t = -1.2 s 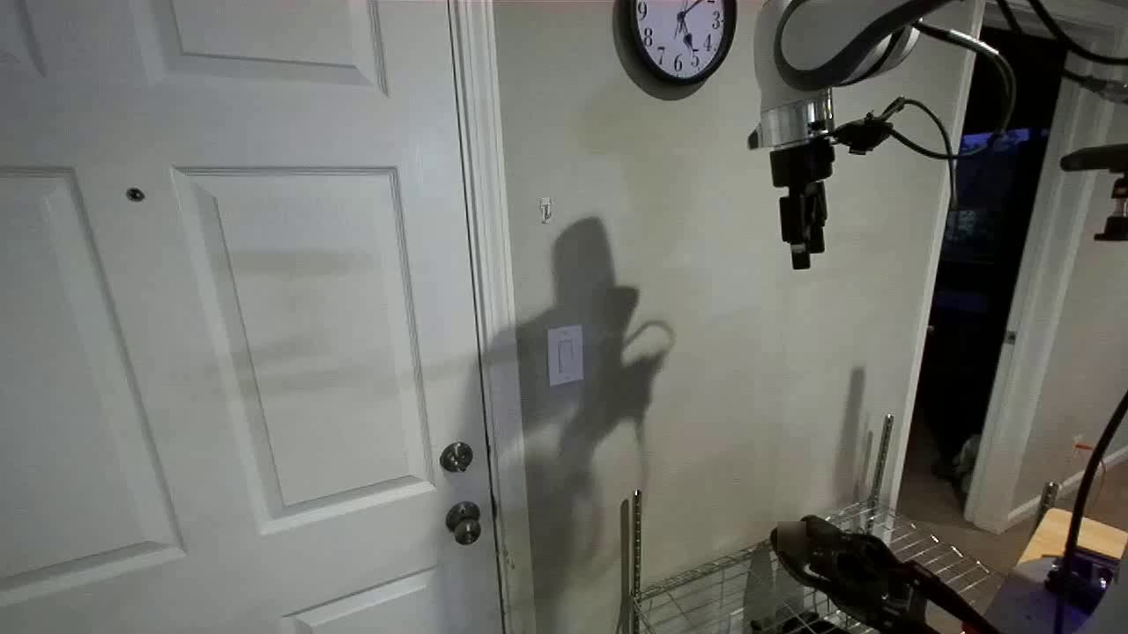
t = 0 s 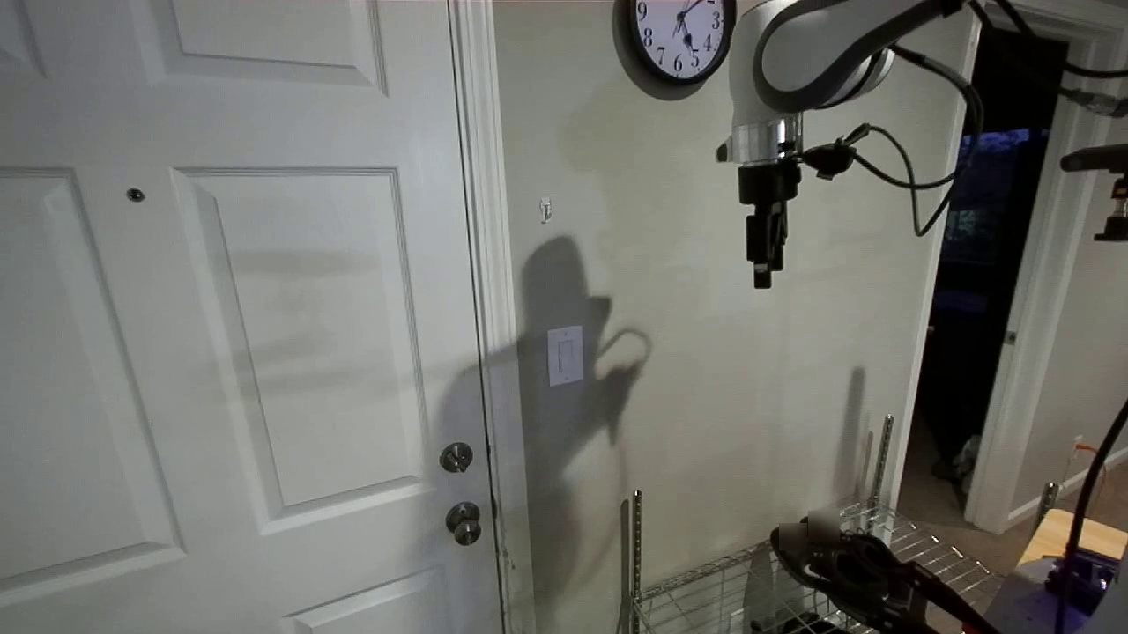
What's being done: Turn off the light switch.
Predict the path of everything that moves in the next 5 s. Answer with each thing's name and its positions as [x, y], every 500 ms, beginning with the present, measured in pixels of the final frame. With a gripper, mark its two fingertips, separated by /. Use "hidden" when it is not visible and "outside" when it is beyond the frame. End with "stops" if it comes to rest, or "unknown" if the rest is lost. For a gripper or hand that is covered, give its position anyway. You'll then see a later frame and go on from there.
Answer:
black robot gripper: [763, 287]/[775, 269] [715, 327]/[721, 310] [667, 366]/[667, 351] [623, 403]/[617, 389] [629, 394]/[621, 378] [633, 387]/[624, 372] [630, 380]/[619, 367] [619, 372]/[604, 362] [599, 377]/[585, 369] [584, 382]/[570, 375] [574, 382]/[562, 375]

